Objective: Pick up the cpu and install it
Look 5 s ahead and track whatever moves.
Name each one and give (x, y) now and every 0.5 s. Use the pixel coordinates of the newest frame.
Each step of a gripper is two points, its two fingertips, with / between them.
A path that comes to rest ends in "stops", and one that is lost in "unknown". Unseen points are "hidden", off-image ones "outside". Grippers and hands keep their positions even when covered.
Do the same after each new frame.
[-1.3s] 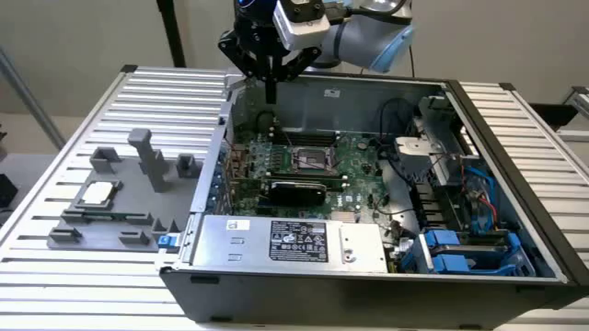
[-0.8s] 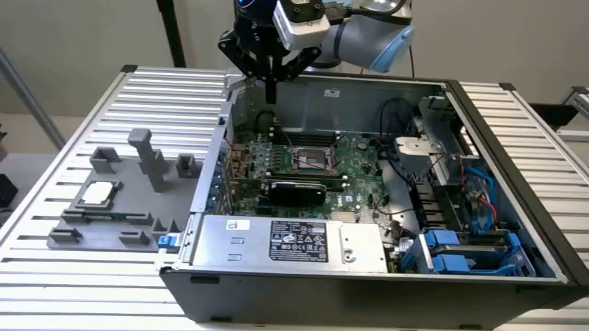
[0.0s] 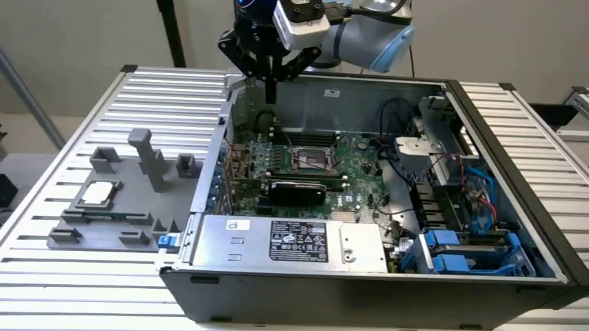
gripper: (272, 101)/(272, 101) (261, 102)/(260, 102) (245, 103)/(244, 103) (229, 103)/(228, 103) (213, 103)/(212, 103) (197, 103)/(196, 103) (181, 104)/(180, 104) (165, 106)/(165, 106) (150, 110)/(150, 110) (136, 114)/(135, 114) (122, 118)/(122, 118)

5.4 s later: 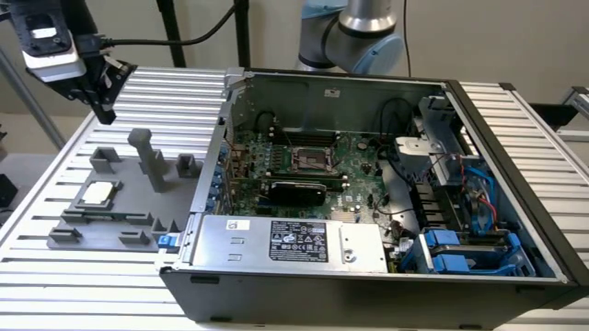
gripper: (111, 122)/(111, 122) (98, 126)/(98, 126) (85, 130)/(85, 130) (75, 134)/(74, 134) (74, 134)/(74, 134) (74, 134)/(74, 134) (75, 134)/(73, 134) (81, 135)/(67, 134) (88, 134)/(58, 132) stops

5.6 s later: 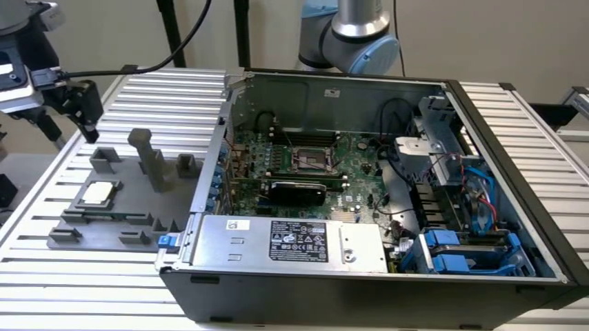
gripper: (94, 140)/(59, 139) (96, 144)/(61, 143) (98, 148)/(63, 148) (100, 153)/(65, 152) (102, 157)/(68, 157) (103, 163)/(69, 162) (104, 169)/(70, 168) (105, 174)/(72, 173) (107, 178)/(75, 176) (108, 181)/(76, 179) (109, 184)/(77, 182)

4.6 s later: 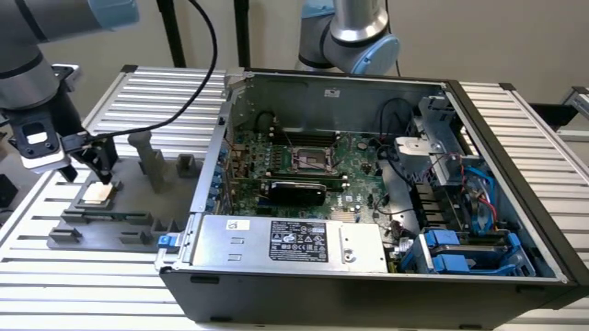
gripper: (108, 181)/(76, 179) (110, 184)/(77, 183) (113, 187)/(77, 185) (114, 190)/(79, 188) (114, 192)/(80, 189) stops

